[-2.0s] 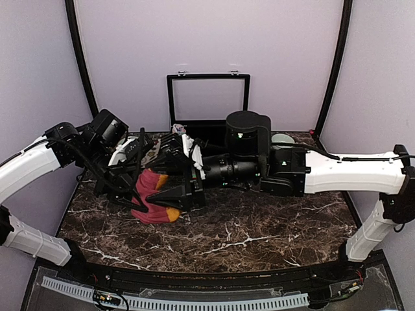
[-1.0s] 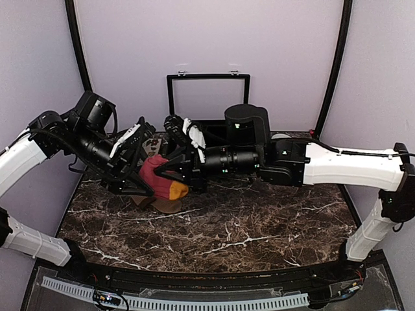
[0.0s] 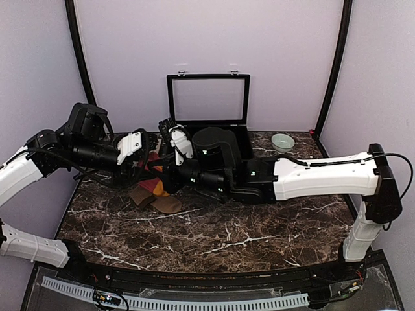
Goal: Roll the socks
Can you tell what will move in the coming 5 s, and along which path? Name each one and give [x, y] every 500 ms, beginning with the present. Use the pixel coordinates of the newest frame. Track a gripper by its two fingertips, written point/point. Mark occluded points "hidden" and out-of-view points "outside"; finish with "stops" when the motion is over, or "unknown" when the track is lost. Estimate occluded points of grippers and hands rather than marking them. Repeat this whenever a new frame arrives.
pink and orange socks: [154, 175] [152, 171] [154, 179] [146, 188] [143, 186] [144, 179] [147, 170] [147, 168] [139, 178] [142, 177] [147, 174]
robot's left gripper: [153, 159]/[155, 176] [151, 159]/[152, 163] [155, 174]/[155, 179] [151, 192]/[147, 196] [146, 192]/[141, 195] [155, 168]/[154, 180] [150, 159]/[151, 162] [154, 170]/[154, 174] [148, 184]/[145, 188] [147, 184]/[144, 188] [156, 174]/[155, 178]
robot's right gripper: [149, 165]/[151, 164] [150, 160]/[152, 160] [146, 174]/[154, 169] [153, 186]/[157, 171] [143, 185]/[143, 178] [146, 169]/[147, 168] [150, 160]/[152, 159] [144, 174]/[156, 162] [156, 178]/[163, 163] [150, 175]/[165, 152] [159, 188]/[177, 153]

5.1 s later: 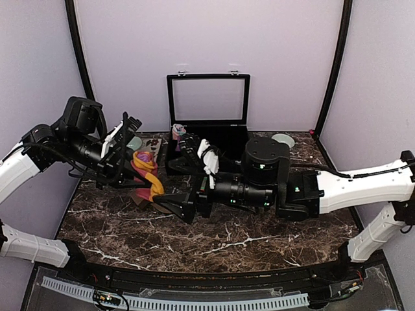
pink and orange socks: [146, 175] [137, 179] [124, 179] [130, 177] [149, 167] [149, 167] [147, 170] [144, 172] [143, 169] [146, 165] [149, 160]
robot's left gripper: [154, 179]/[152, 183] [146, 188]/[143, 191] [138, 188]/[133, 191] [141, 185]/[137, 188] [157, 166]/[156, 170] [156, 168]/[155, 172] [154, 175]/[152, 179] [151, 177]/[149, 181] [150, 176]/[146, 181] [149, 172]/[146, 177] [157, 154]/[157, 158]
robot's right gripper: [154, 198]/[170, 164] [146, 172]/[147, 169] [126, 175]/[128, 162] [159, 191]/[162, 182] [164, 190]/[171, 176] [162, 178]/[172, 167] [165, 171]/[165, 171] [170, 174]/[170, 174] [140, 174]/[140, 173] [162, 186]/[171, 176] [159, 190]/[175, 174]

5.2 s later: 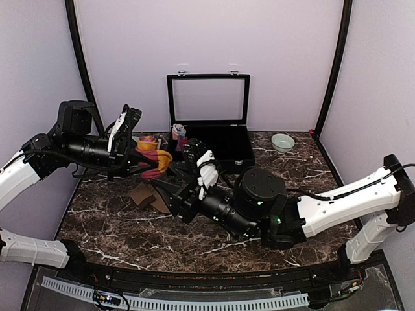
pink and orange socks: [151, 158] [149, 160] [149, 159] [150, 158] [147, 156] [144, 154] [147, 164] [147, 167] [142, 176] [135, 184] [131, 185]
robot's left gripper: [157, 159]/[157, 164] [156, 162]/[156, 167] [156, 160]/[156, 165] [156, 160]/[156, 164] [155, 161]/[154, 166] [152, 159]/[152, 164] [154, 166]/[154, 171] [155, 170]/[154, 174] [153, 177]/[151, 181] [143, 190]/[138, 194] [139, 191]/[134, 195]
robot's right gripper: [152, 180]/[169, 164] [150, 169]/[166, 156] [150, 167]/[166, 155] [150, 178]/[164, 164] [141, 175]/[156, 163] [139, 170]/[154, 159] [149, 175]/[164, 165] [154, 169]/[167, 160] [141, 171]/[157, 158] [134, 179]/[140, 163] [127, 177]/[127, 174]

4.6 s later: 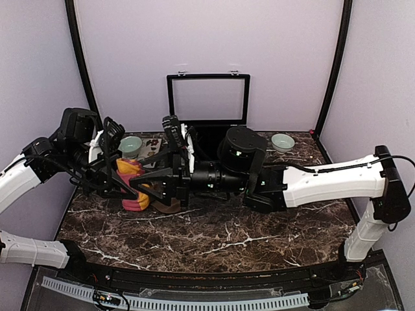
pink and orange socks: [133, 185] [131, 185] [152, 180] [169, 156] [180, 146] [177, 150] stops
robot's left gripper: [141, 191]/[136, 195] [141, 190]/[133, 197] [148, 161]/[143, 181] [117, 163]/[128, 170] [116, 169]/[127, 175] [116, 168]/[127, 174] [115, 164]/[126, 171] [119, 171]/[129, 175] [136, 190]/[144, 198] [144, 194]/[150, 201] [147, 199]/[147, 199]
robot's right gripper: [131, 182]/[135, 166] [127, 177]/[127, 175] [169, 170]/[170, 169] [179, 121]/[181, 120] [180, 149]/[181, 148] [174, 146]/[177, 145] [174, 153]/[181, 149] [173, 132]/[179, 130] [179, 153]/[187, 150] [189, 149]/[208, 144] [178, 177]/[196, 171]

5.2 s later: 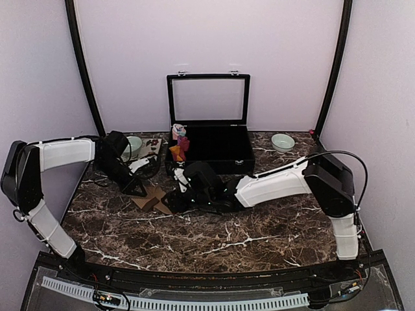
brown socks: [155, 200] [157, 200] [172, 202] [176, 208] [179, 213] [178, 213] [178, 214] [178, 214] [179, 214] [182, 215] [178, 210]
robot's left gripper: [145, 195]/[145, 195] [129, 184]/[135, 190] [147, 185]/[153, 191] [157, 200]/[159, 204] [160, 215]/[161, 218] [160, 206]/[161, 210] [166, 194]/[168, 198] [169, 201]/[171, 205] [180, 198]/[182, 202] [194, 199]/[197, 207] [208, 204]/[208, 204]
robot's right gripper: [163, 200]/[178, 191] [166, 206]/[179, 201] [196, 208]/[207, 203] [214, 198]/[222, 194] [201, 204]/[209, 201] [191, 212]/[202, 211] [179, 221]/[188, 220] [185, 224]/[185, 224] [204, 216]/[204, 216] [233, 222]/[240, 220] [231, 227]/[239, 223]

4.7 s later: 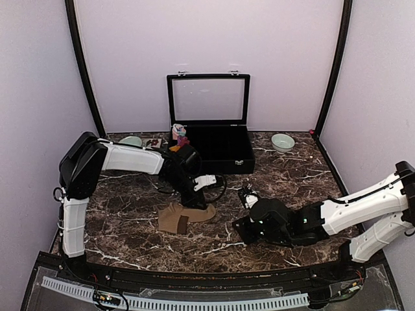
brown socks: [184, 216] [172, 204] [166, 197] [165, 202] [163, 204] stops
robot's left gripper: [204, 204]/[205, 209] [203, 194]/[203, 195] [162, 179]/[163, 179] [163, 185]/[163, 185] stops
robot's right gripper: [233, 224]/[241, 221] [226, 227]/[233, 224] [201, 224]/[215, 216] [175, 213]/[187, 208] [170, 214]/[180, 208] [174, 211]/[175, 211] [172, 206]/[172, 206] [158, 237]/[158, 236] [164, 203]/[176, 195] [167, 211]/[175, 204] [171, 213]/[172, 212]

